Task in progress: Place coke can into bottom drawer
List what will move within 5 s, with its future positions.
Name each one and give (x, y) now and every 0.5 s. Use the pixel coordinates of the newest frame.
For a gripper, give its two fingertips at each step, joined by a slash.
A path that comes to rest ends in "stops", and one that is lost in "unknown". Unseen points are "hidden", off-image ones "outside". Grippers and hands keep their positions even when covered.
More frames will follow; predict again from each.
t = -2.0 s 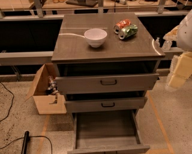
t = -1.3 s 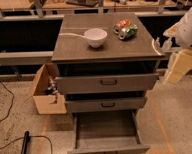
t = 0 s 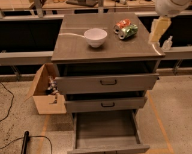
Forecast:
robot gripper: (152, 43)/(151, 38) (144, 36)/(143, 31) (142, 31)/(141, 26) (140, 30)/(139, 25) (133, 32)/(133, 28) (131, 30)/(131, 26) (131, 28)/(130, 23) (130, 25)/(129, 21) (126, 24)/(126, 20) (122, 27)/(122, 22) (119, 30)/(119, 24)

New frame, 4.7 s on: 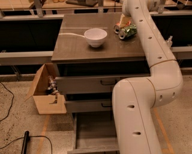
green soda can: (128, 32) (129, 32) (133, 34) (139, 36) (145, 38) (148, 39) stops
robot gripper: (121, 28)/(121, 23) (118, 31)/(118, 25) (119, 33)/(119, 25) (121, 36)/(121, 23) (122, 36)/(121, 22) (123, 36)/(122, 22) (128, 36)/(125, 22) (131, 35)/(124, 20) (129, 34)/(120, 21) (128, 33)/(117, 22) (127, 32)/(117, 23)

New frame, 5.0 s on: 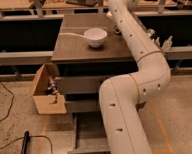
red coke can: (122, 26) (122, 26) (122, 26) (122, 26) (122, 26) hidden hidden (132, 7) (137, 6) (138, 8) (136, 10)
robot gripper: (127, 32)/(117, 23) (126, 32)/(117, 23) (126, 32)/(117, 23) (125, 31)/(118, 24) (124, 30)/(119, 24) (125, 26)/(120, 19) (126, 21)/(121, 14) (134, 11)/(129, 5) (136, 9)/(133, 2) (136, 9)/(135, 2) (133, 9)/(133, 3)

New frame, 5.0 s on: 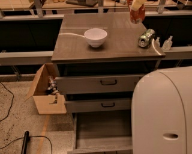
red coke can: (136, 10) (136, 12) (132, 17) (129, 20) (130, 16) (117, 24) (109, 51) (104, 72) (99, 83) (93, 96) (91, 99)
robot gripper: (133, 9)/(133, 3) (132, 11)/(132, 5) (128, 15)/(128, 9) (126, 16)/(125, 10) (128, 9)/(128, 4) (115, 23)/(114, 14) (106, 54)/(105, 42) (100, 75)/(100, 63) (95, 87)/(95, 76) (90, 100)/(90, 90) (88, 103)/(88, 94)

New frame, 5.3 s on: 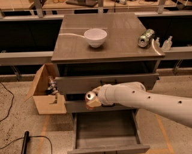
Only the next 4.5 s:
red coke can: (91, 101) (91, 107) (92, 109) (95, 117) (99, 126) (100, 128) (101, 130) (102, 130) (103, 128) (104, 127)
robot gripper: (87, 104)/(88, 96) (87, 110)/(87, 102) (88, 112)/(88, 103) (92, 120)/(93, 113) (96, 129)/(97, 122) (96, 131)/(98, 123) (98, 132)/(101, 125) (98, 132)/(103, 125) (99, 131)/(105, 123) (100, 130)/(107, 122)

